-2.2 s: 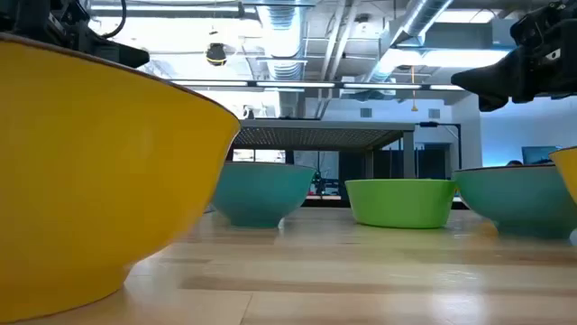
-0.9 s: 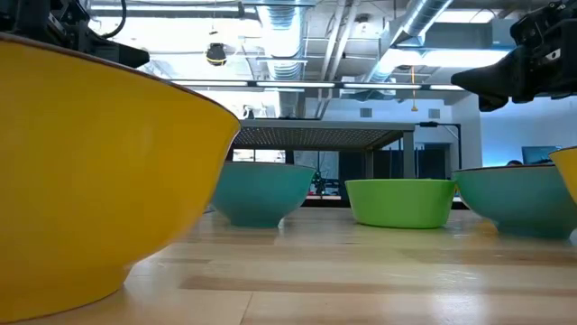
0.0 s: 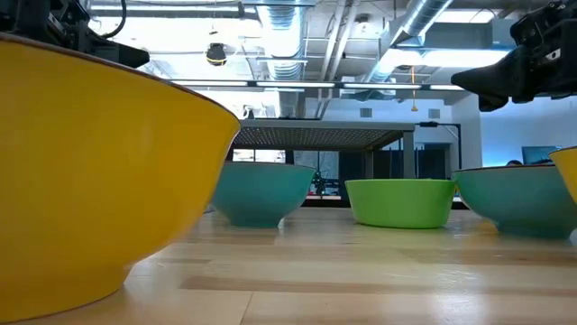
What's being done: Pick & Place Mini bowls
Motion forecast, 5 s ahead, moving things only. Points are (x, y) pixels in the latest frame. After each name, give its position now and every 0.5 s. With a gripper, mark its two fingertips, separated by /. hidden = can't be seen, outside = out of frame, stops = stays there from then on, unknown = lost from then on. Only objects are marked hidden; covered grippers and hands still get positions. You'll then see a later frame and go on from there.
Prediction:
small yellow bowl: (497, 202) (497, 202) (497, 202) (497, 202) (497, 202) (497, 202) (497, 202) (498, 201) (499, 200) (487, 189) (419, 141)
robot's left gripper: (148, 58)/(148, 57) (148, 58)/(147, 57) (142, 24)/(142, 23) (151, 28)/(150, 26) (188, 8)/outside (186, 30)/(182, 19) (185, 29)/(181, 18) (185, 29)/(181, 18) (185, 29)/(181, 18) (185, 29)/(181, 18) (188, 34)/(184, 24)
robot's right gripper: (450, 82)/(450, 82) (450, 82)/(450, 82) (450, 81)/(450, 81) (455, 32)/(455, 32) outside (428, 16)/(419, 31) (478, 113)/(478, 120) (489, 168)/(490, 165) (503, 198)/(503, 191) (525, 193)/(525, 192) (449, 99)/(449, 99)

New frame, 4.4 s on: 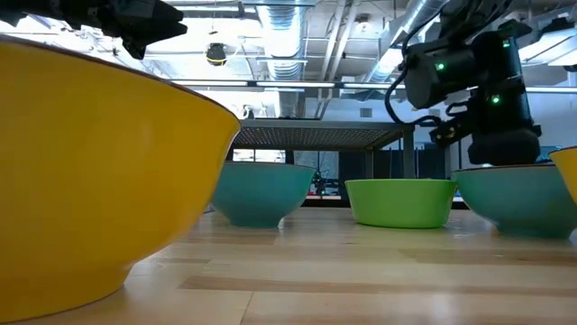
small yellow bowl: (500, 199) (433, 151) (365, 103) (310, 82) (307, 98) (321, 101) (340, 104) (355, 106) stops
robot's left gripper: (185, 29)/(181, 18) (187, 33)/(183, 23) (193, 49)/(190, 40) stops
robot's right gripper: (518, 202)/(518, 201) (473, 121)/(473, 121) (349, 49)/(349, 50) (303, 86)/(303, 86) (316, 106)/(315, 106) (326, 109)/(326, 109) (349, 111)/(348, 111) (366, 112)/(366, 112) (365, 112)/(364, 112) (366, 106)/(361, 106) (365, 96)/(357, 92)

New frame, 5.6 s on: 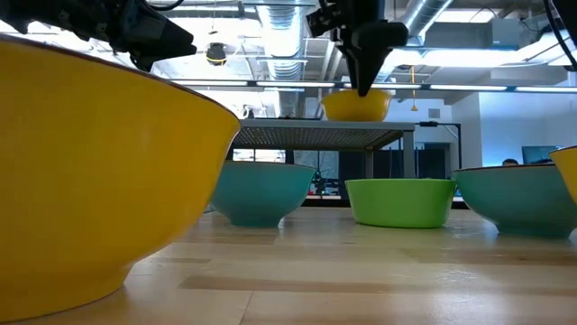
robot's left gripper: (195, 49)/(191, 40) (194, 49)/(191, 40) (194, 49)/(191, 39) (188, 37)/(180, 24) (180, 56)/(172, 42) (110, 153)/(107, 147) (92, 175)/(86, 172) (94, 169)/(89, 165) (92, 171)/(87, 166) (85, 188)/(83, 187) (102, 137)/(101, 137)
robot's right gripper: (361, 97)/(355, 92) (360, 79)/(351, 75) (399, 52)/(388, 63) (438, 70)/(430, 75) (387, 70)/(384, 79) (364, 96)/(361, 102) (378, 106)/(374, 110) (398, 71)/(393, 78) stops

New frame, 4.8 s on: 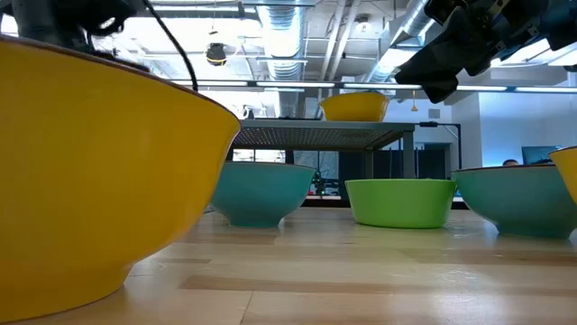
small green bowl: hidden (140, 65) (224, 48) (268, 93) (274, 100) (276, 103) (276, 106) (277, 109) (277, 109) (277, 109) (281, 110)
robot's left gripper: (90, 176)/(89, 176) (133, 35)/(133, 35) (210, 18)/(210, 18) (263, 86)/(263, 86) (272, 94)/(272, 94) (273, 93)/(273, 93) (277, 99)/(277, 99) (238, 65)/(240, 66) (226, 116)/(226, 116) (235, 125)/(235, 125) (248, 127)/(248, 127)
robot's right gripper: (400, 69)/(395, 77) (401, 71)/(396, 78) (397, 70)/(393, 78) (398, 71)/(393, 78) (398, 72)/(393, 79) (398, 73)/(393, 80) (399, 74)/(394, 81) (401, 76)/(396, 83) (396, 78)/(391, 85) (390, 85)/(387, 90) (381, 96)/(381, 100)

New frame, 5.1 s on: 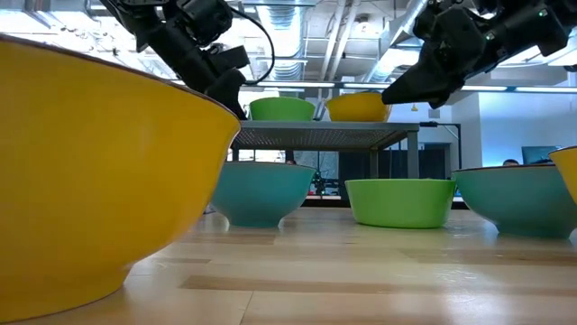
small yellow bowl: (359, 108) (359, 108) (361, 108) (364, 108) (364, 108) (365, 108) (365, 108) (367, 108) stops
small green bowl: (282, 110) (287, 110) (294, 110) (298, 110) (299, 110) (299, 110) (300, 110) (302, 110) stops
robot's left gripper: (248, 127)/(248, 127) (255, 120)/(255, 120) (258, 116)/(258, 116) (263, 120)/(263, 120) (264, 119)/(264, 119) (264, 119)/(264, 119) (264, 118)/(264, 118) (266, 117)/(266, 117) (267, 116)/(267, 116) (269, 113)/(269, 113) (249, 82)/(249, 82)
robot's right gripper: (381, 95)/(381, 99) (382, 95)/(381, 99) (382, 95)/(381, 99) (382, 96)/(381, 99) (396, 114)/(396, 117) (403, 96)/(403, 101) (397, 91)/(396, 94) (396, 89)/(396, 93) (396, 89)/(396, 93) (396, 89)/(396, 93) (398, 69)/(396, 77)

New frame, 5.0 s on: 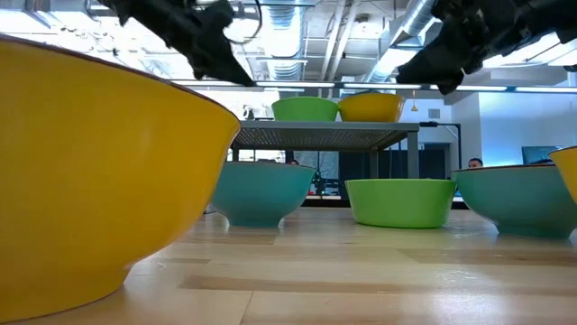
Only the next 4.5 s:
teal bowl: (259, 194) (259, 194) (259, 194) (259, 194) (259, 194) (259, 194) (257, 191) (245, 164) (231, 88) (228, 93)
robot's left gripper: (249, 82)/(249, 82) (214, 54)/(212, 50) (212, 49)/(207, 43) (209, 46)/(203, 38) (193, 50)/(181, 40) (197, 127)/(175, 124) (206, 173)/(179, 178) (210, 167)/(209, 168) (205, 42)/(204, 42) (211, 78)/(210, 78)
robot's right gripper: (398, 69)/(396, 77) (376, 56)/(373, 67) (362, 67)/(360, 80) (309, 82)/(303, 91) (300, 127)/(293, 131) (296, 127)/(291, 131) (335, 134)/(330, 139) (345, 130)/(340, 135) (347, 131)/(341, 136) (324, 65)/(319, 73)

